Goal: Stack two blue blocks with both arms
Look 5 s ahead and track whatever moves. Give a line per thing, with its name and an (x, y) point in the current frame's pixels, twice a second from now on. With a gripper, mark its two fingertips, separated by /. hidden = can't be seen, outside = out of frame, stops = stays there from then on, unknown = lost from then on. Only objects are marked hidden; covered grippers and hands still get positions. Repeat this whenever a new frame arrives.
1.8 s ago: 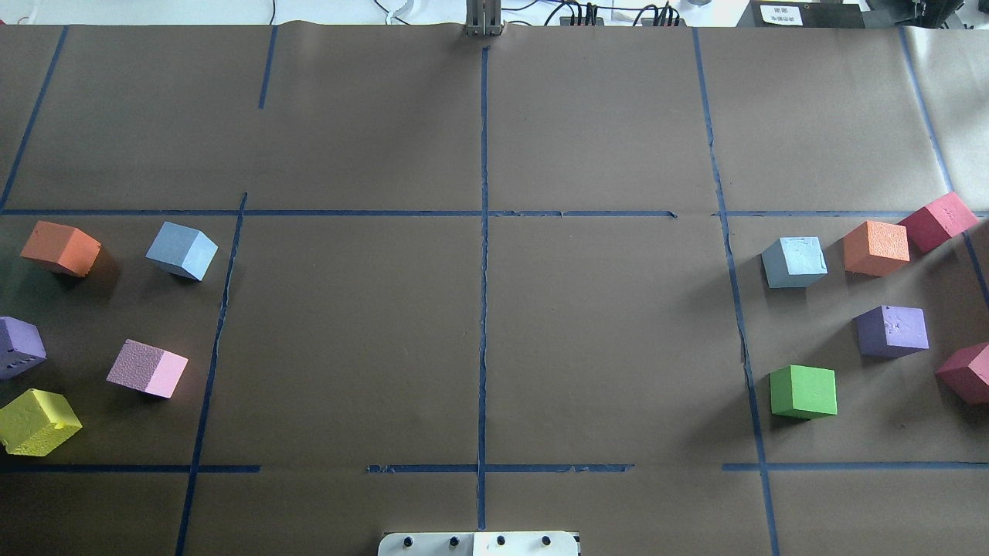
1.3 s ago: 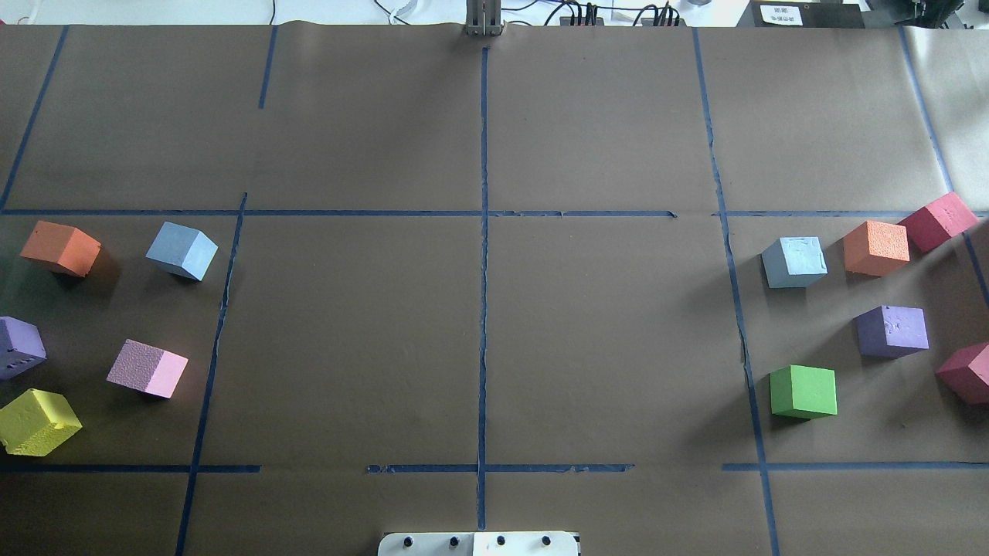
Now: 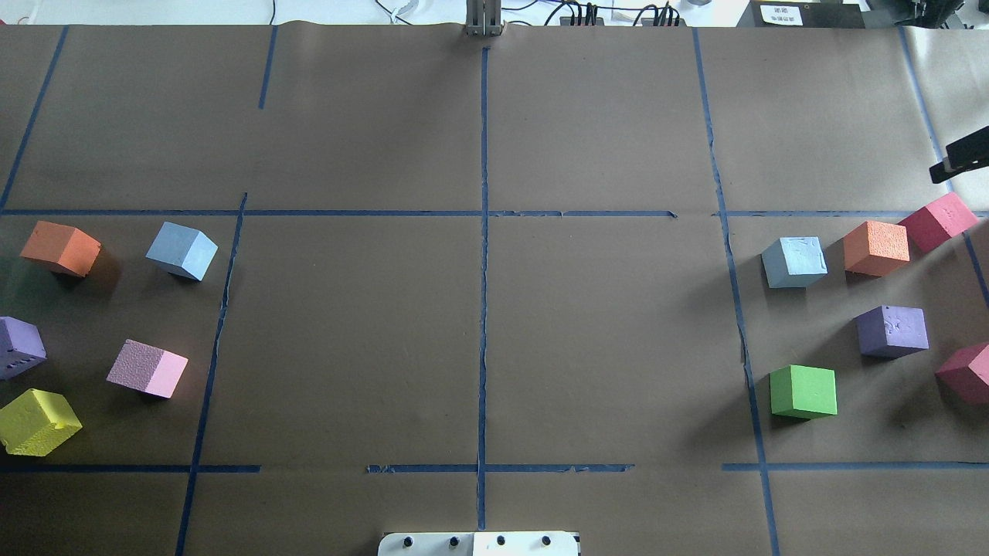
light blue block: (794, 261) (794, 261) (794, 261) (794, 261) (794, 261) (791, 261) (761, 245) (668, 225) (546, 243) (513, 259) (480, 275)
robot's right gripper: (936, 177)/outside (826, 220)/(884, 218) (794, 247)/(849, 241) (779, 259)/(832, 252) (771, 268)/(822, 260) (769, 264)/(806, 259) (754, 238)/(787, 234) (634, 223)/(670, 220) (487, 252)/(522, 251) (464, 278)/(498, 275) (457, 280)/(489, 278)

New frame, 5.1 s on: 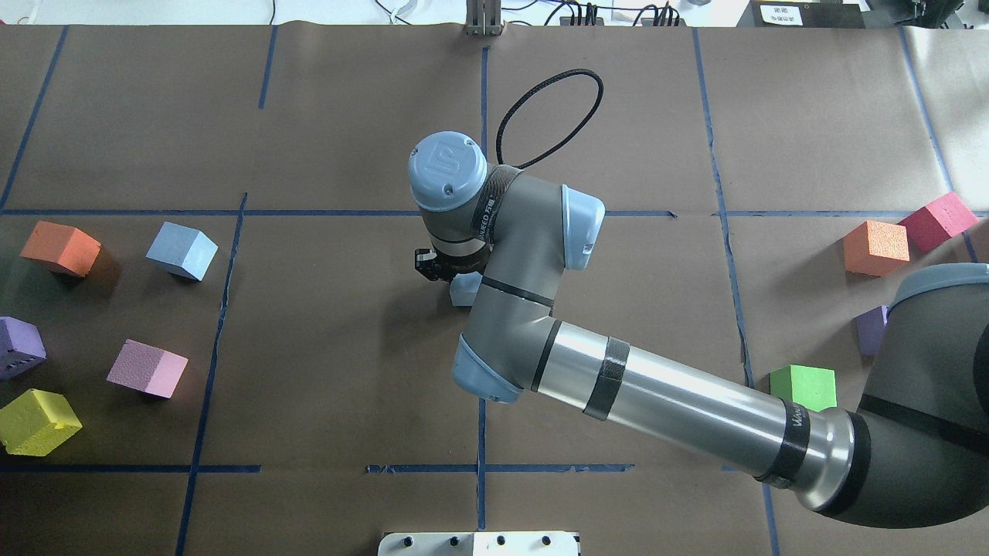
robot's left gripper: outside outside outside outside outside/(56, 231) (93, 211)/(146, 233) (130, 228)/(182, 249) (146, 245)/(196, 264) (167, 249)/(217, 266) (167, 255)/(215, 272) (174, 256)/(203, 264)
robot's right gripper: (457, 280)/(489, 278) (447, 277)/(499, 274) (444, 248)/(502, 247) (492, 197)/(556, 200) (601, 167)/(667, 165) (686, 142)/(753, 137) (764, 124)/(830, 115) (822, 111)/(889, 97) (884, 94)/(953, 76) (915, 84)/(986, 68) (942, 85)/outside

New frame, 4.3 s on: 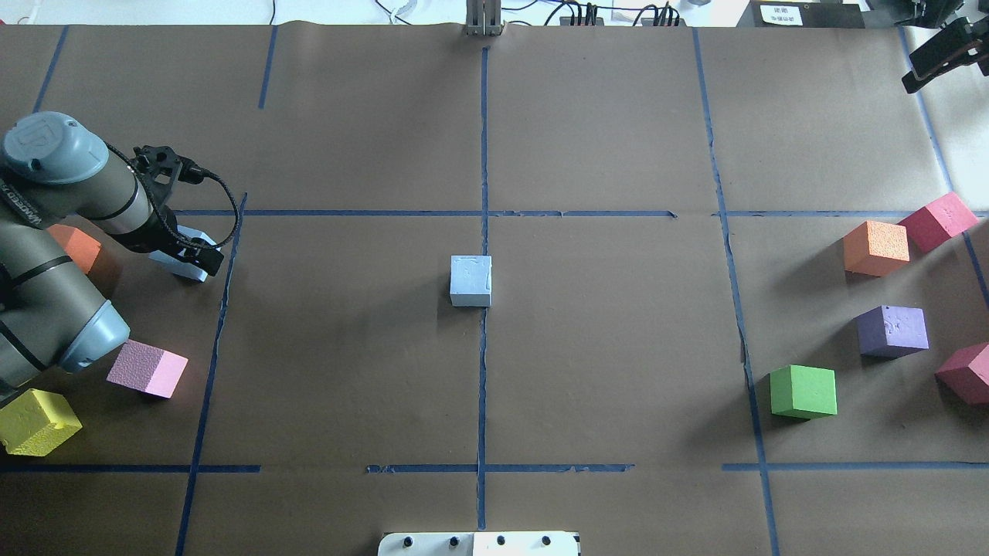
light blue block: (182, 252) (184, 237) (190, 221) (275, 203) (369, 211) (446, 224) (467, 241) (469, 252) (471, 261) stops
robot's left gripper: (167, 254)/(216, 271) (174, 260)/(210, 271) (176, 234)/(209, 240) (258, 212)/(297, 211) (376, 219)/(416, 214) (431, 234)/(469, 228) (452, 249)/(489, 244) (452, 259)/(489, 257) (456, 275)/(492, 273) (454, 282)/(490, 281) (454, 283)/(490, 281)
robot's right gripper: (909, 87)/(979, 70) (926, 83)/outside outside outside outside outside outside outside stops

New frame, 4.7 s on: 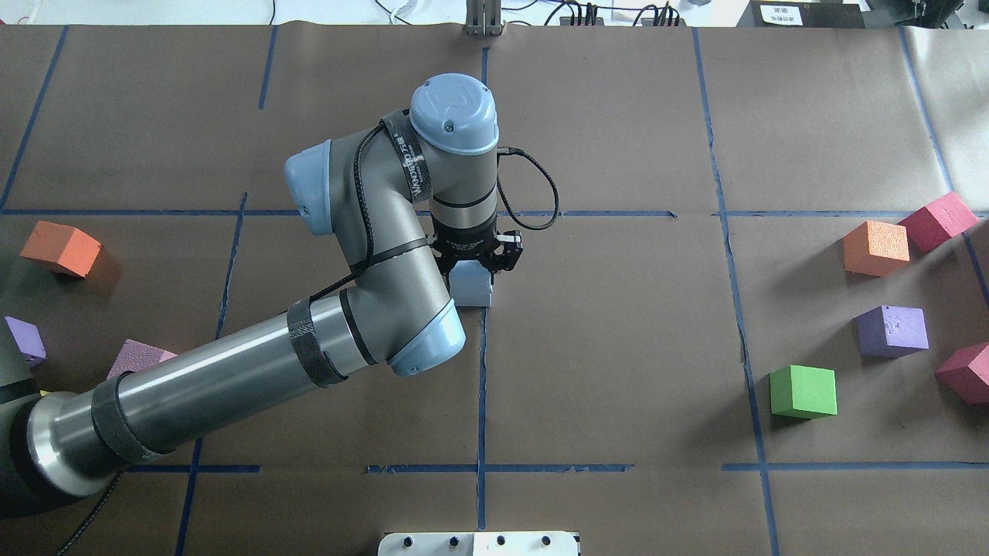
robot's left gripper: (454, 283)/(490, 281) (453, 282)/(490, 281) (442, 279)/(503, 277) (425, 256)/(490, 254) (284, 224)/(354, 230) (47, 175)/(113, 195) outside outside outside outside outside

